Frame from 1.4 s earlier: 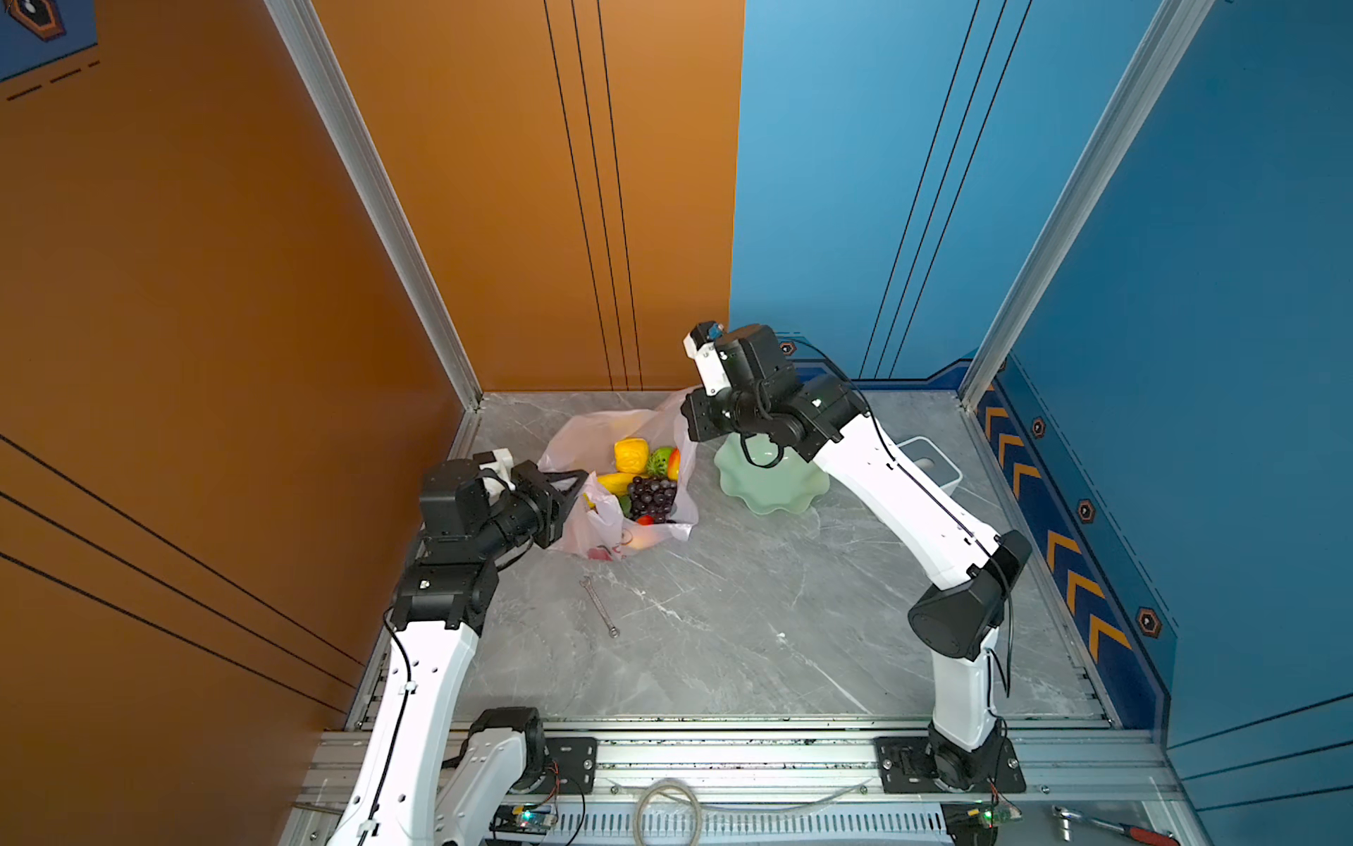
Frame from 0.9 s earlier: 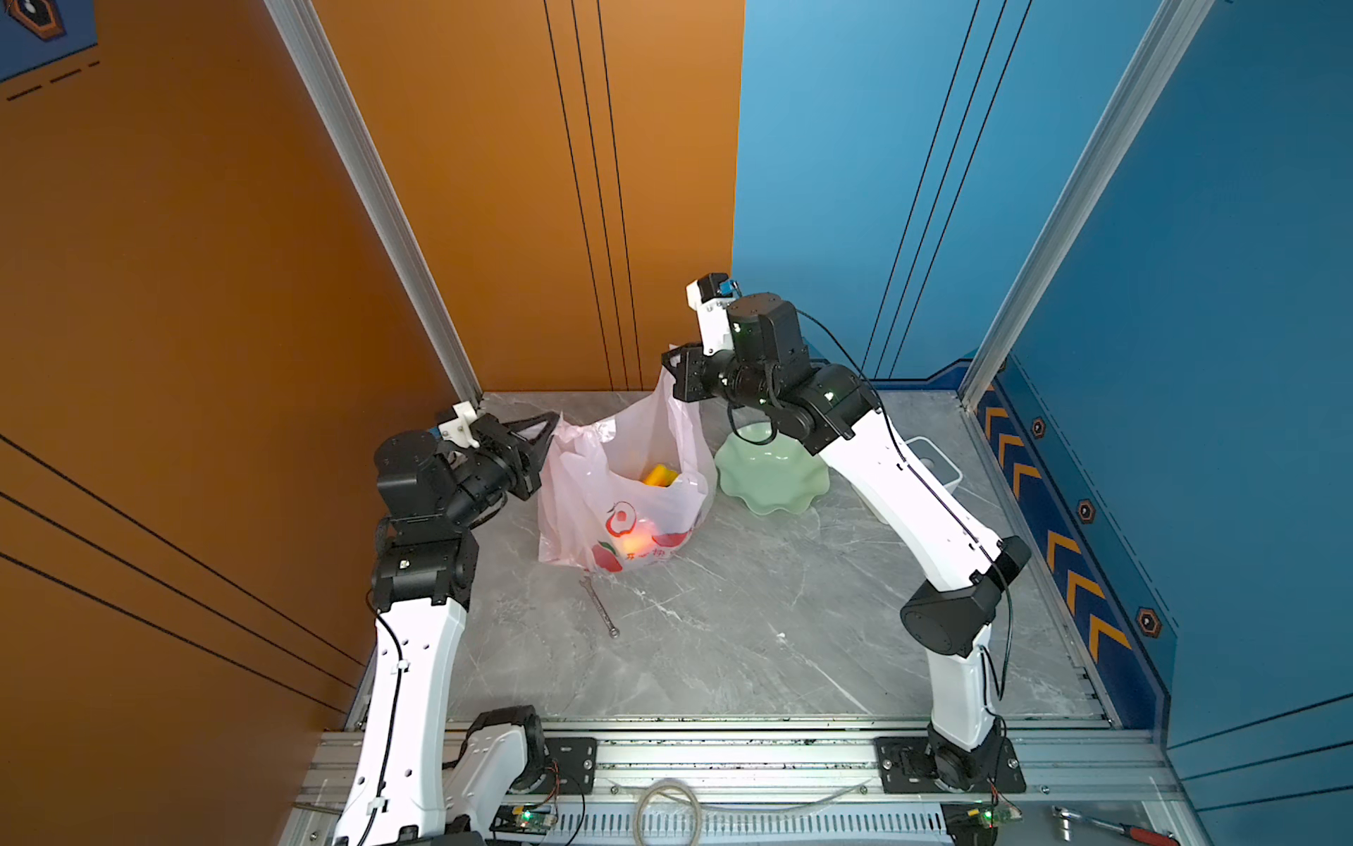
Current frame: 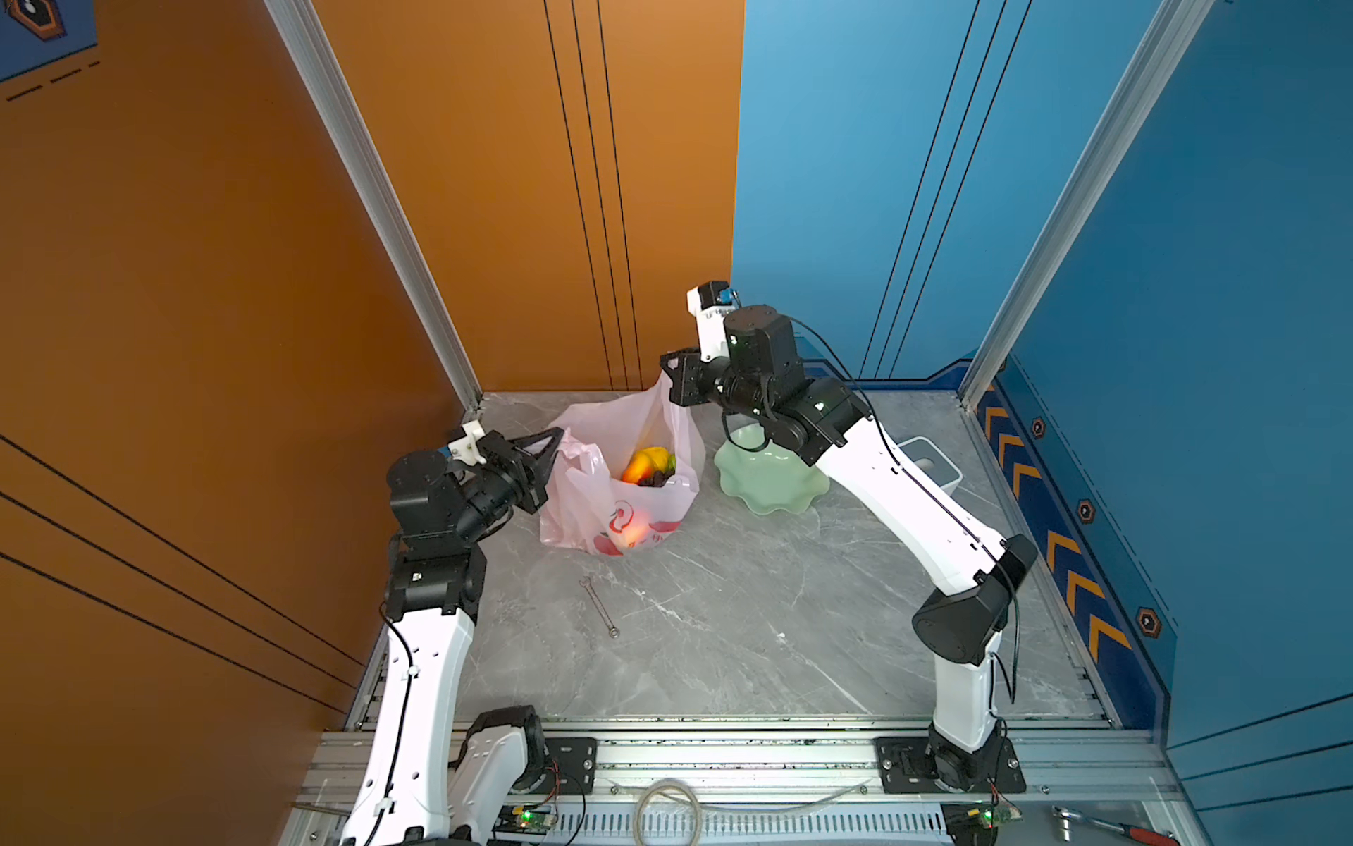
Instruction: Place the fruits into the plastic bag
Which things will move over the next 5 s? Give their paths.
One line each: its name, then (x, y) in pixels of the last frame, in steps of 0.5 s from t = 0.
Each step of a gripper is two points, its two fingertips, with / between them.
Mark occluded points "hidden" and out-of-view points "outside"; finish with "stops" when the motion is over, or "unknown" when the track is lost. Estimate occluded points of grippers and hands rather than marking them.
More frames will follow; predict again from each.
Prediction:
dark grape bunch: (653, 486) (654, 513) (660, 514) hidden (653, 484) (654, 492) stops
yellow banana: hidden (627, 500) (634, 497) hidden (616, 461) (612, 467) hidden (609, 470) stops
robot's left gripper: (562, 431)/(562, 431) (571, 456)/(571, 456) (578, 466)/(578, 466) (568, 393)/(568, 392) (583, 435)/(583, 435) (596, 471)/(596, 471) (600, 502)/(600, 502) (598, 521)/(604, 498) (588, 534)/(604, 489) (554, 536)/(579, 494) (472, 552)/(517, 511)
robot's right gripper: (664, 359)/(665, 359) (673, 385)/(674, 385) (676, 399)/(677, 399) (670, 353)/(671, 353) (679, 382)/(680, 382) (694, 410)/(695, 410) (703, 439)/(708, 439) (695, 439)/(724, 437) (701, 434)/(747, 431) (747, 418)/(797, 415) (821, 447)/(876, 441)

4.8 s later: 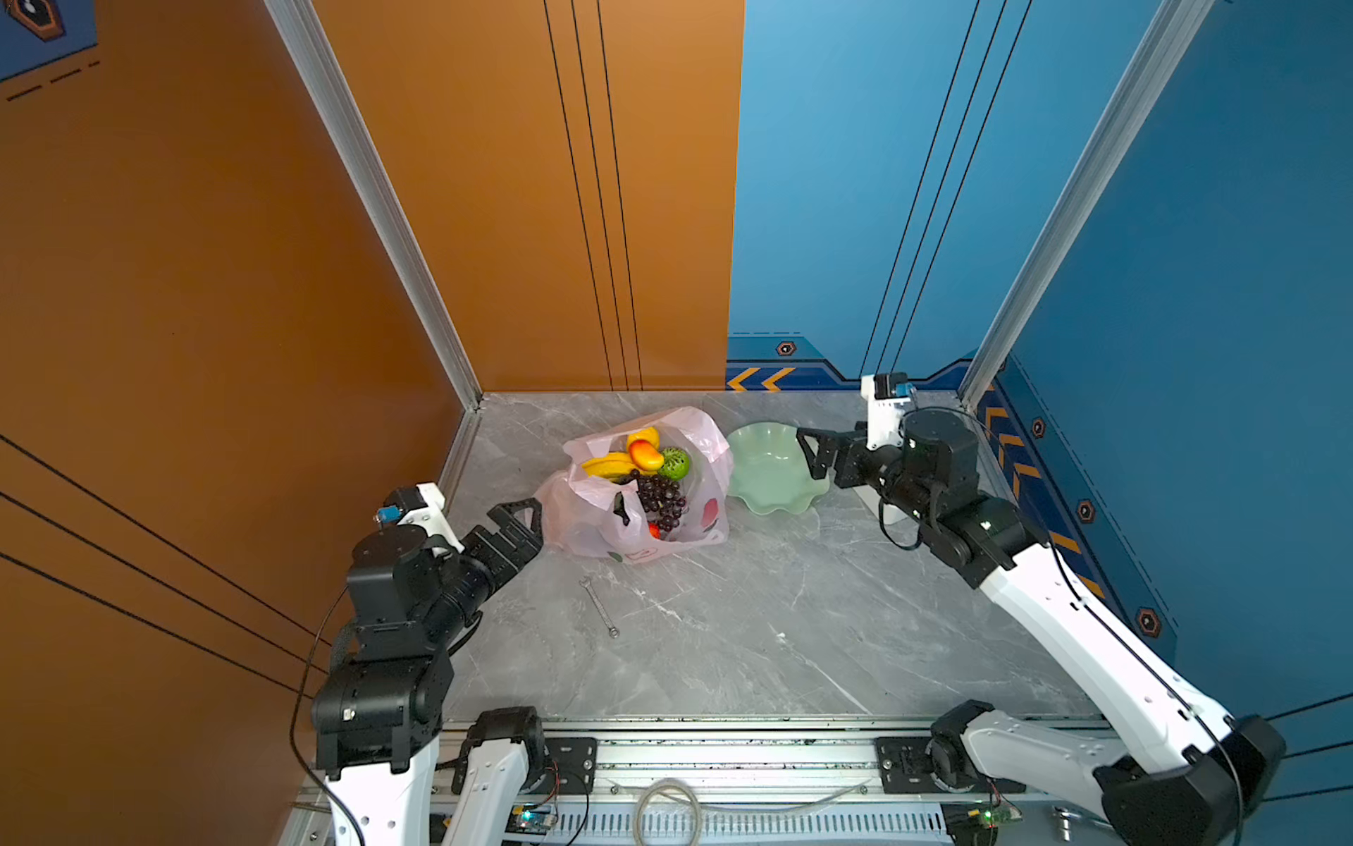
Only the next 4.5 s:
robot's left gripper: (499, 540)/(539, 502) (448, 577)/(496, 534) (441, 582)/(495, 544) (449, 568)/(504, 537) (462, 562)/(515, 536) (488, 544)/(540, 527) (502, 524)/(553, 512) (526, 513)/(576, 508) stops
robot's right gripper: (800, 432)/(853, 427) (873, 465)/(932, 469) (907, 496)/(963, 512) (899, 503)/(952, 516) (889, 507)/(940, 518) (887, 503)/(939, 513) stops

